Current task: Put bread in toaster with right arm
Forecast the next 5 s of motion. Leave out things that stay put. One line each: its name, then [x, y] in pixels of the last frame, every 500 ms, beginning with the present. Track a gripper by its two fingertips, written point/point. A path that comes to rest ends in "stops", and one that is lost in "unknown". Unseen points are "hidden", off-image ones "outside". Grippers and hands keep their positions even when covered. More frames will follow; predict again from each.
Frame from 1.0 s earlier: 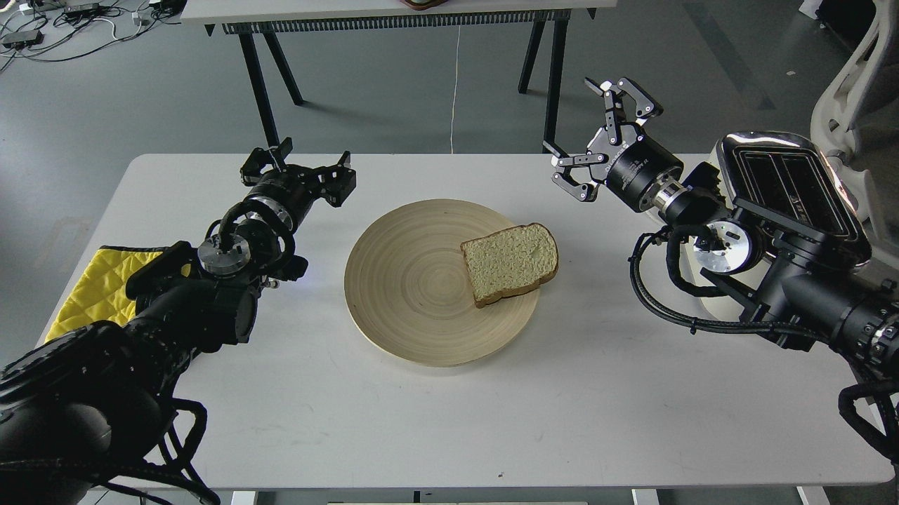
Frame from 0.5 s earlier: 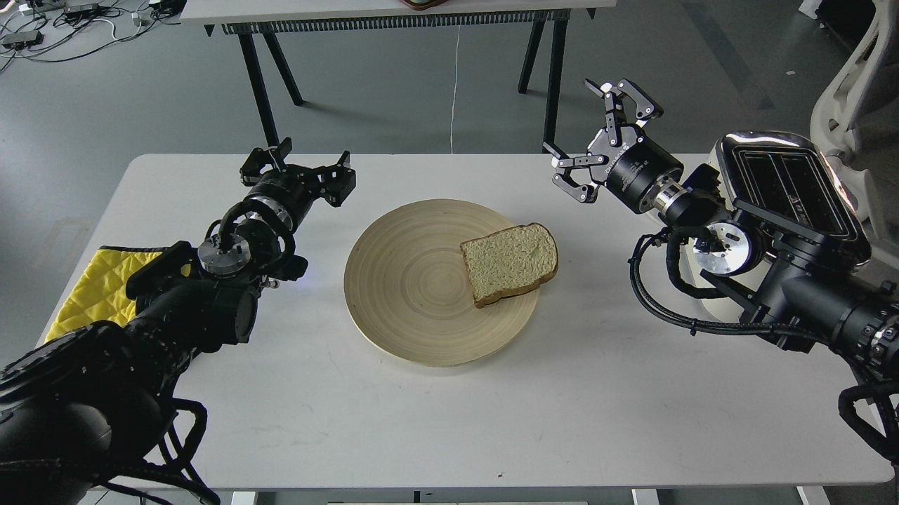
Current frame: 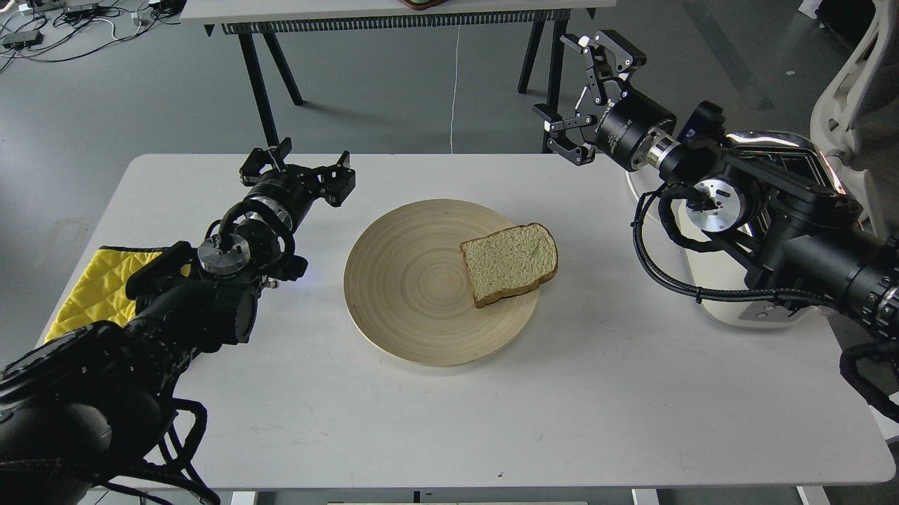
slice of bread: [510, 262] [510, 262] [510, 262] [510, 262] [510, 262] [509, 261] [503, 260] [517, 202] [555, 91] [712, 36] [833, 55]
robot's right gripper: [567, 42]/[541, 105] [588, 95]/[605, 142] [578, 158]/[605, 196] [563, 201]/[591, 236] [545, 225]/[568, 249] [546, 242]/[560, 255] [543, 243]/[548, 248] [528, 215]/[528, 215] [585, 80]/[585, 80] outside outside

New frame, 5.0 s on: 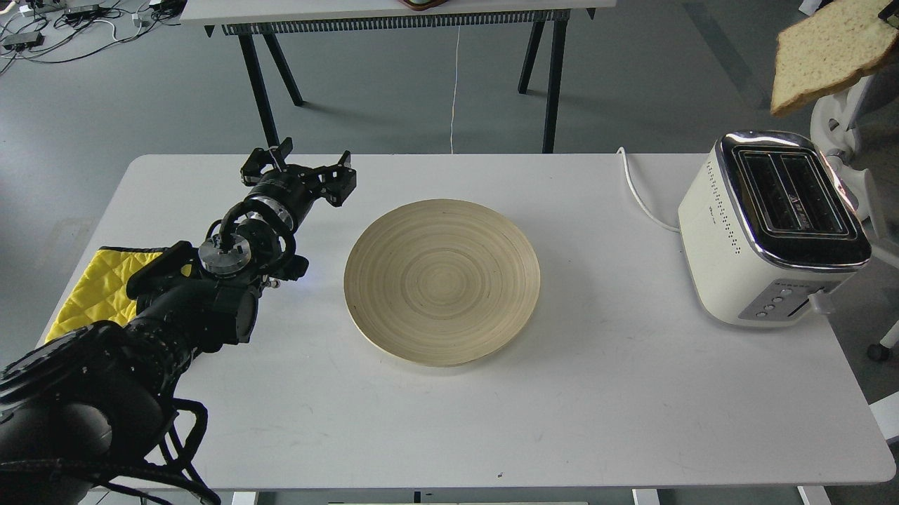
slice of bread: [833, 52] [833, 97] [836, 122] [831, 131] [825, 143] [816, 162] [807, 175] [798, 181] [790, 187] [782, 185] [781, 184]
robot's right gripper: outside [898, 62]/[898, 62] [898, 84]/[898, 84] [889, 91]/[889, 91] [881, 102]/[881, 102] [867, 125]/[867, 125] [855, 144]/[855, 145] [822, 160]/[822, 160] [801, 161]/[827, 170] [765, 126]/[823, 151] outside/[704, 43]

